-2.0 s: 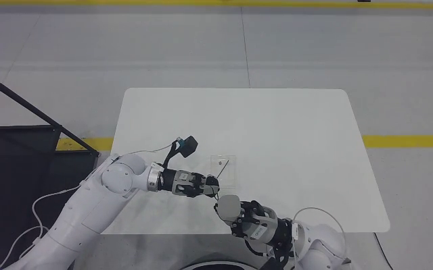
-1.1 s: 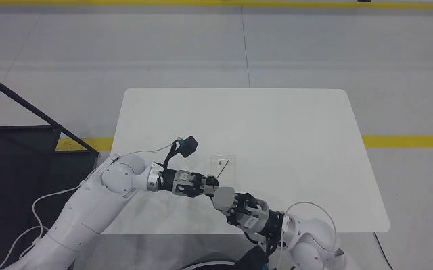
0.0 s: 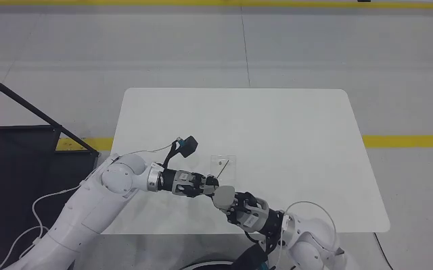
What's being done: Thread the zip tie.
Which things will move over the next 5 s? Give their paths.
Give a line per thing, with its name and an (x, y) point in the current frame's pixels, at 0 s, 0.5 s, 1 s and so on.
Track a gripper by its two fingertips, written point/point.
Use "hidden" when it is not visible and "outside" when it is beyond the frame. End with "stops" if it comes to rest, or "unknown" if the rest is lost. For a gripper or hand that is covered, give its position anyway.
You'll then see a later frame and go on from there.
robot's left gripper: (220, 189)/(220, 189) (220, 189)/(220, 189) (220, 189)/(220, 189) (220, 189)/(220, 189) (222, 188)/(222, 189) (221, 184)/(221, 184) (220, 183)/(220, 183) (219, 179)/(219, 179) (221, 180)/(221, 180) stops
robot's right gripper: (211, 197)/(211, 196) (211, 198)/(211, 198) (211, 196)/(211, 196) (207, 201)/(207, 201) (207, 204)/(207, 203) (208, 205)/(209, 205) (207, 206)/(207, 205) (206, 206)/(206, 206) (208, 202)/(208, 201) (213, 193)/(213, 193) (216, 190)/(216, 189)

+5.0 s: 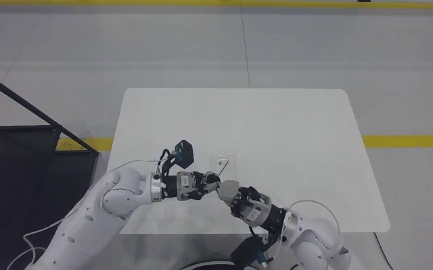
robot's left gripper: (222, 183)/(222, 183) (224, 185)/(224, 185) (223, 183)/(223, 184) (223, 182)/(223, 183) (221, 178)/(221, 179) (220, 174)/(220, 174) (219, 173)/(219, 173) (218, 176)/(218, 176) (219, 178)/(219, 178) stops
robot's right gripper: (216, 189)/(216, 189) (215, 186)/(215, 186) (216, 179)/(216, 179) (216, 179)/(216, 179) (211, 188)/(220, 176) (213, 196)/(226, 179) (221, 203)/(235, 182) (221, 194)/(230, 177) (211, 191)/(217, 180) (211, 189)/(213, 184) (211, 187)/(212, 187)

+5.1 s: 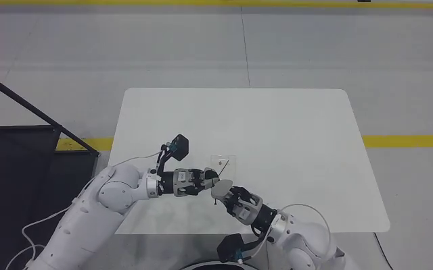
black zip tie: (216, 186) (216, 184) (216, 183) (216, 183) (217, 182) (218, 182) (214, 173) (210, 173) (212, 173) stops
robot's left gripper: (220, 179)/(221, 180) (220, 179)/(220, 179) (218, 174)/(219, 174) (220, 174)/(220, 175) (220, 175)/(220, 175) (220, 174)/(220, 174) (215, 166)/(216, 166) (212, 165)/(212, 165) (214, 166)/(215, 166) stops
robot's right gripper: (211, 188)/(211, 187) (212, 186)/(213, 186) (211, 187)/(212, 187) (214, 183)/(214, 183) (215, 180)/(215, 179) (215, 180)/(216, 178) (212, 202)/(229, 169) (225, 201)/(250, 154) (218, 199)/(230, 161) (215, 183)/(219, 169) (217, 176)/(217, 175)

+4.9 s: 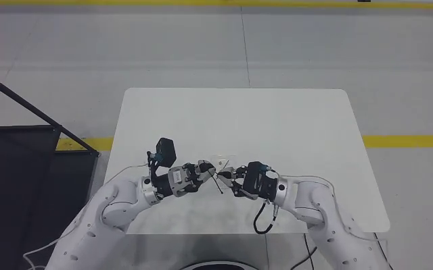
robot's left gripper: (216, 168)/(216, 168) (210, 158)/(217, 177) (201, 159)/(207, 175) (197, 160)/(185, 175) (201, 158)/(192, 173) (208, 159)/(206, 165) (209, 161)/(208, 166) (211, 163)/(210, 166) (211, 163)/(210, 165) (213, 165)/(212, 166) (210, 162)/(210, 162)
robot's right gripper: (216, 176)/(216, 176) (218, 173)/(218, 173) (226, 171)/(226, 170) (225, 179)/(225, 179) (222, 182)/(222, 182) stops

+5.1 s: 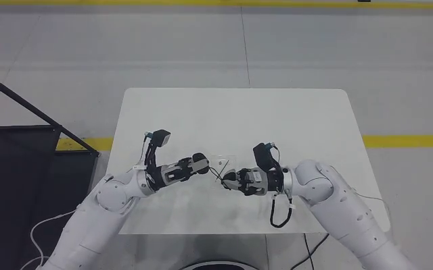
black zip tie: (215, 173) (210, 168) (214, 168) (218, 164) (223, 164) (224, 167) (228, 163) (234, 159) (226, 161) (224, 161) (219, 163)
robot's left gripper: (209, 160)/(209, 161) (203, 153)/(203, 153) (203, 153)/(203, 153) (204, 154)/(204, 154) (203, 154)/(203, 154) (187, 143)/(185, 144) (185, 146)/(175, 153) (182, 146)/(173, 150) stops
robot's right gripper: (221, 183)/(221, 183) (222, 187)/(222, 187) (227, 186)/(227, 185) (232, 186)/(232, 186) (234, 189)/(234, 188) (234, 181)/(235, 181) (236, 179)/(236, 179) (255, 176)/(256, 175) (241, 174)/(241, 173) (236, 173)/(236, 172) (231, 179)/(233, 170)

